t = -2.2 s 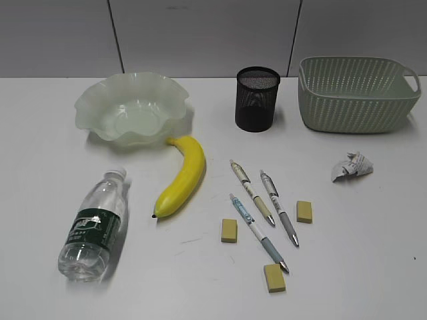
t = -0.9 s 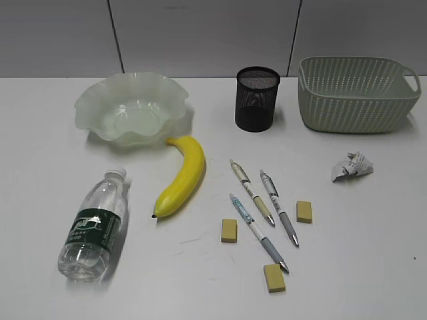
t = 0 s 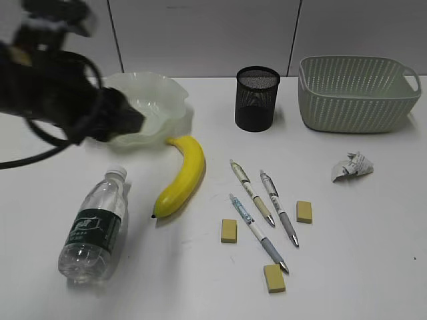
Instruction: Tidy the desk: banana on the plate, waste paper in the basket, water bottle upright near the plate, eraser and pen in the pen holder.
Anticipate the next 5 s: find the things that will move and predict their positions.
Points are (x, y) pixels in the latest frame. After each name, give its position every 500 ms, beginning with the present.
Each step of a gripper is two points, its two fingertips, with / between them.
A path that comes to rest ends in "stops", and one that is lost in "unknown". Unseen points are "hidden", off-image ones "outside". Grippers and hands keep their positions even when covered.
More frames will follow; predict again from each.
yellow banana: (185, 176) (185, 176) (185, 176) (186, 177) (174, 137) (162, 95) (149, 53) (143, 79) (138, 107) stops
robot's left gripper: (108, 110)/(137, 122) (172, 129)/(198, 142) (173, 162)/(198, 175) (173, 188)/(194, 199) (195, 138)/(213, 143) (189, 77)/(207, 82) (138, 70)/(155, 75) (141, 94)/(157, 100) (132, 109)/(155, 118) (87, 70)/(112, 78) outside

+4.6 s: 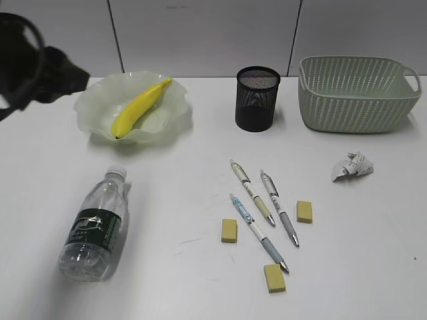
crumpled paper: (352, 167) (352, 167) (352, 167) (352, 167) (353, 167) (363, 157) (407, 72) (358, 89) (377, 87) stops
robot's left gripper: (58, 71)/(85, 80) outside outside outside outside outside outside outside outside outside outside
robot's right gripper: outside outside outside (421, 111)/outside (367, 132)/(405, 140) (351, 170)/(374, 178) (410, 64)/(414, 64) (369, 46)/(403, 45) outside outside outside

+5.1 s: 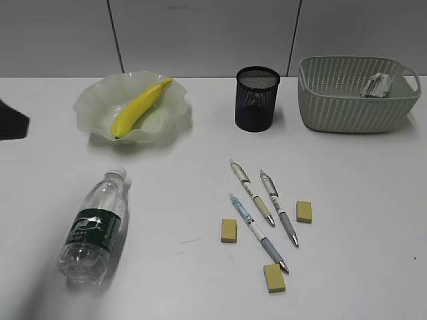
water bottle with green label: (95, 227) (95, 227) (95, 227) (110, 162) (116, 157) (121, 153) stops
robot's left gripper: outside/(13, 126) (66, 154)/(105, 158) (99, 185)/(128, 189) (97, 115)/(118, 118) (96, 123)/(116, 127) (101, 113)/(120, 118) (96, 107)/(130, 115) outside/(8, 95) outside stops

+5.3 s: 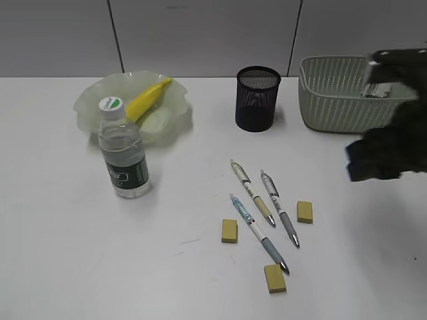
gray and white pen: (280, 208) (280, 208) (281, 208) (282, 173) (270, 84) (259, 72) (257, 88) stops
yellow eraser: (304, 211) (304, 211) (304, 211) (308, 209) (316, 203) stops
robot's left gripper: outside outside outside outside outside outside outside outside outside (249, 135)/(276, 144) (236, 193)/(265, 189)
robot's right gripper: (362, 171)/(386, 167) (264, 177)/(286, 170) (262, 179)/(282, 171) (268, 184)/(276, 182) outside (256, 40)/(265, 39) (284, 14)/(315, 6) outside outside stops

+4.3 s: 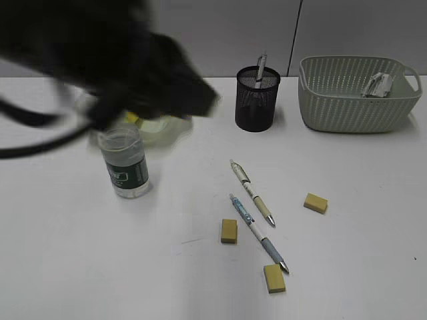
blue and white pen: (259, 233) (259, 233) (259, 233) (267, 167) (278, 80) (276, 63) (272, 68) (267, 73) (262, 79) (257, 84) (253, 89)
yellow eraser: (274, 278) (274, 278) (274, 278) (256, 292) (232, 311) (226, 316) stops
robot's left gripper: (180, 89)/(197, 100) (242, 177)/(273, 176) (230, 201)/(251, 197) (246, 196)/(251, 195) (286, 46)/(292, 45) outside (278, 21)/(284, 24) outside outside (30, 41)/(65, 58) outside

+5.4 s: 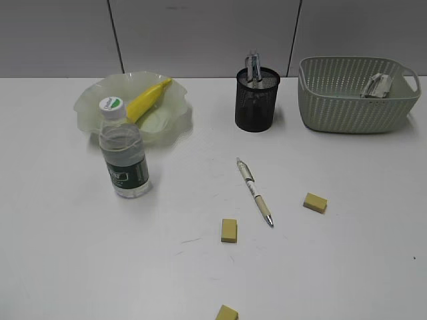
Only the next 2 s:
robot's right gripper: outside (325, 142)/(343, 137) (238, 160)/(260, 153) (243, 163)/(247, 162) (247, 90)/(257, 88)

